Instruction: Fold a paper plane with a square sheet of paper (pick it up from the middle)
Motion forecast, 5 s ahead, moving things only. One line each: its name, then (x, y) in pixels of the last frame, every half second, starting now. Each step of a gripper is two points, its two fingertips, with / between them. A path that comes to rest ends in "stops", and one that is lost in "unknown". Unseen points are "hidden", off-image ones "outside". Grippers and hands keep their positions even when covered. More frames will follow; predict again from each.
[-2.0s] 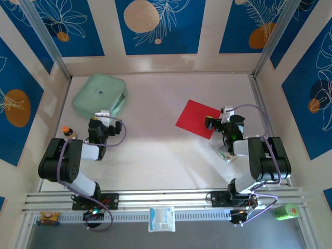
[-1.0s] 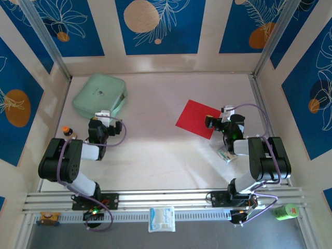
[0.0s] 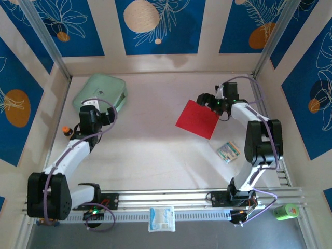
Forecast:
red square paper sheet: (199, 119) (196, 120) (182, 131) (166, 147) (165, 150) (161, 153) stops
robot's left gripper: (93, 113)/(111, 109) (102, 124)/(117, 117) (109, 132)/(123, 125) (115, 136)/(127, 129) (121, 139)/(133, 134) (130, 143)/(143, 140) (148, 144)/(163, 146) (151, 148)/(167, 151) (150, 150)/(168, 152) stops
robot's right gripper: (199, 101)/(210, 107) (193, 113)/(204, 121) (175, 129)/(187, 135) (159, 146)/(172, 149) (164, 143)/(177, 148) (163, 144)/(175, 151) (192, 135)/(205, 145) (195, 141)/(207, 150) stops

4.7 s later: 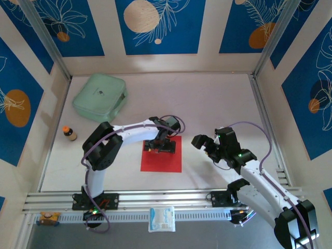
red square paper sheet: (162, 154) (162, 154) (162, 154) (161, 153) (165, 148) (180, 140) (181, 144) (179, 146) (177, 147) stops
robot's left gripper: (151, 150)/(169, 152) (152, 151)/(170, 153) (153, 152)/(170, 153) (156, 151)/(165, 152) (160, 143)/(167, 143) (176, 138)/(181, 137) (177, 143)/(181, 141) (173, 146)/(178, 143) (167, 146)/(178, 142) (162, 146)/(171, 144) (162, 146)/(172, 144)
robot's right gripper: (194, 142)/(206, 151) (194, 142)/(206, 152) (194, 142)/(206, 152) (194, 142)/(206, 152) (198, 139)/(211, 150) (203, 130)/(213, 142) (199, 131)/(207, 141) (194, 135)/(202, 145) (191, 138)/(200, 147) (189, 141)/(199, 150) (189, 142)/(198, 151)

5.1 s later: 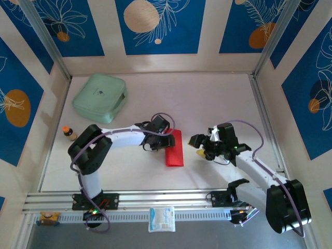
robot's left gripper: (161, 146)/(172, 144) (161, 147)/(172, 145) (161, 147)/(172, 145) (161, 147)/(172, 146) (161, 147)/(172, 146) (161, 147)/(172, 146) (161, 147)/(172, 146) (159, 143)/(169, 141) (170, 136)/(170, 136) (170, 142)/(170, 142) (166, 147)/(167, 147)
robot's right gripper: (189, 143)/(197, 151) (189, 145)/(196, 153) (190, 147)/(193, 151) (187, 146)/(189, 149) (185, 147)/(186, 147) (179, 146)/(179, 147) stops

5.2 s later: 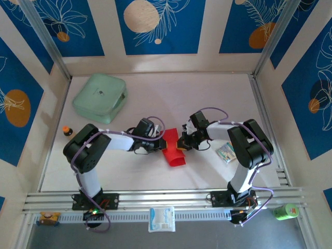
robot's left gripper: (166, 147)/(166, 147) (166, 138)/(166, 138) (165, 139)/(165, 139) (163, 135)/(164, 135) (159, 130)/(159, 129) (159, 124)/(159, 124) (165, 147)/(165, 147) (162, 148)/(163, 148) (169, 148)/(170, 148) (165, 154)/(165, 153) (171, 152)/(171, 152)

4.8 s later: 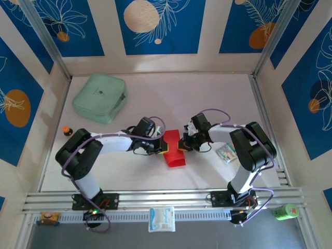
robot's left gripper: (168, 151)/(168, 151) (167, 158)/(168, 158) (169, 157)/(169, 157) (168, 163)/(169, 163) (169, 162)/(170, 162) (169, 165)/(170, 165) (166, 171)/(167, 171) (167, 152)/(167, 152) (168, 153)/(168, 153) (168, 144)/(169, 143) (166, 146)/(167, 146)

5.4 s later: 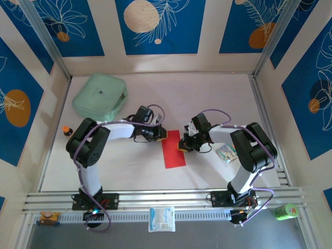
robot's left gripper: (166, 138)/(167, 137) (163, 136)/(163, 135) (160, 126)/(161, 126) (167, 135)/(168, 135) (166, 138)/(167, 138) stops
robot's right gripper: (179, 149)/(180, 149) (179, 149)/(180, 149) (179, 149)/(180, 149) (180, 144)/(184, 145) (185, 160)/(191, 164) (182, 163)/(188, 167) (181, 161)/(186, 165) (181, 159)/(186, 163) (182, 161)/(188, 165) (183, 163)/(190, 167) (181, 160)/(187, 164)

